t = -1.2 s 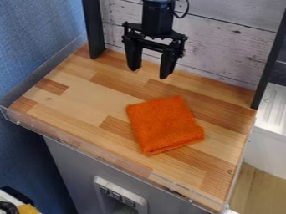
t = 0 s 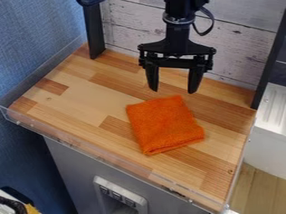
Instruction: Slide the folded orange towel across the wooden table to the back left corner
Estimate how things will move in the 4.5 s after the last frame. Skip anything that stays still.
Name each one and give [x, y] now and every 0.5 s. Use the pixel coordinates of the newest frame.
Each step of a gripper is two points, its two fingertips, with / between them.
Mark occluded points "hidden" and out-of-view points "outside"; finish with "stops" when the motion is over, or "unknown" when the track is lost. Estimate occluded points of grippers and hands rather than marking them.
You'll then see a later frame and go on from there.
folded orange towel: [164, 124] [164, 124] [164, 124] [164, 124] [157, 117] [148, 107] [137, 95] [125, 83] [118, 78] [116, 77]
black robot gripper: [155, 91]/[191, 93] [169, 100]/[186, 101] [175, 113]/[180, 113] [173, 128]/[178, 128] [165, 125]/[170, 126] [154, 116]/[158, 117] [138, 100]/[142, 101] [122, 84]/[126, 85] [110, 73]/[120, 76] [112, 63]/[135, 70]

